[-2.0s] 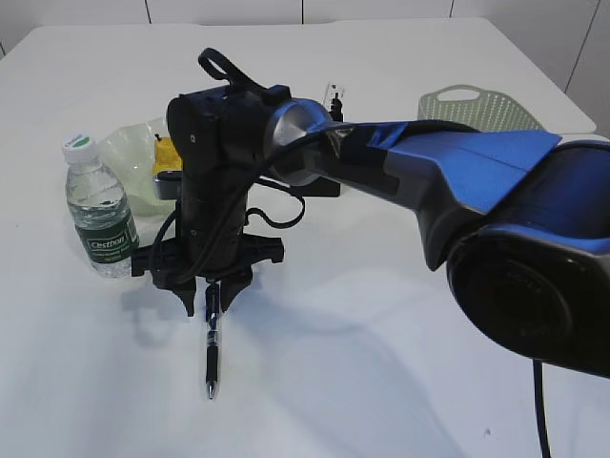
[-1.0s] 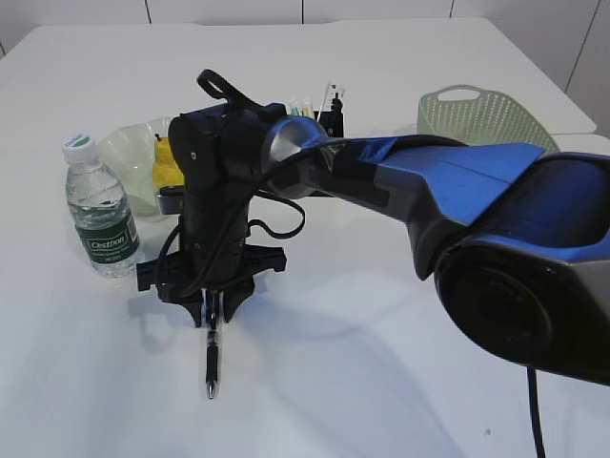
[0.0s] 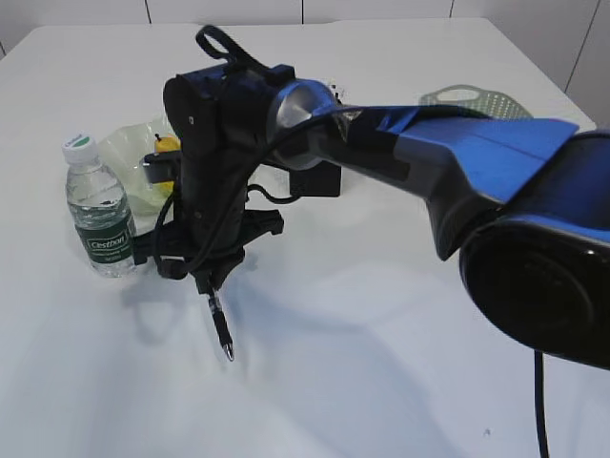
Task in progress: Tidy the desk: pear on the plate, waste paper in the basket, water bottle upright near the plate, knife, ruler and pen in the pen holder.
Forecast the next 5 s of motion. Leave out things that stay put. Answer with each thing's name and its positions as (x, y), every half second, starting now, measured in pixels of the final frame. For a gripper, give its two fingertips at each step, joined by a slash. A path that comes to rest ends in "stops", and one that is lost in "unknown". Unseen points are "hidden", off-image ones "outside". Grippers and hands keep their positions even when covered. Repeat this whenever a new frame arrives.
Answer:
black and clear pen: (214, 306) (244, 225) (261, 169) (281, 95) (299, 60) (303, 49) (305, 52) (306, 76) (309, 100) (319, 114) (321, 126)
robot's right gripper: (202, 288)/(210, 286) (224, 216)/(231, 214) (245, 150)/(253, 147) (264, 66)/(271, 63) (286, 20)/(293, 17) (306, 33)/(312, 31) (298, 29)/(304, 27) (305, 62)/(311, 60) (305, 94)/(310, 92) (320, 98)/(328, 96) (323, 97)/(336, 93)

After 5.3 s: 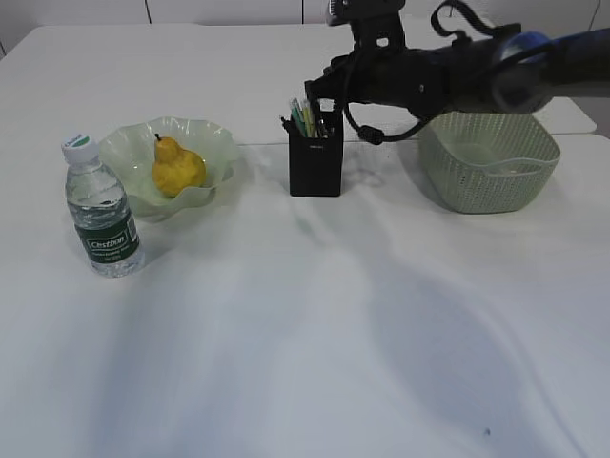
robot's right gripper: (327, 80)/(342, 76) (355, 42)/(372, 37) outside outside outside outside outside outside outside outside outside

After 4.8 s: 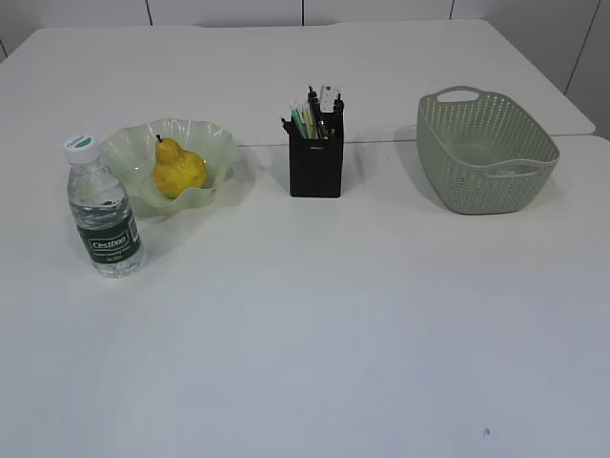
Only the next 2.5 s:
robot's right gripper: outside outside outside outside (406, 170)/outside outside

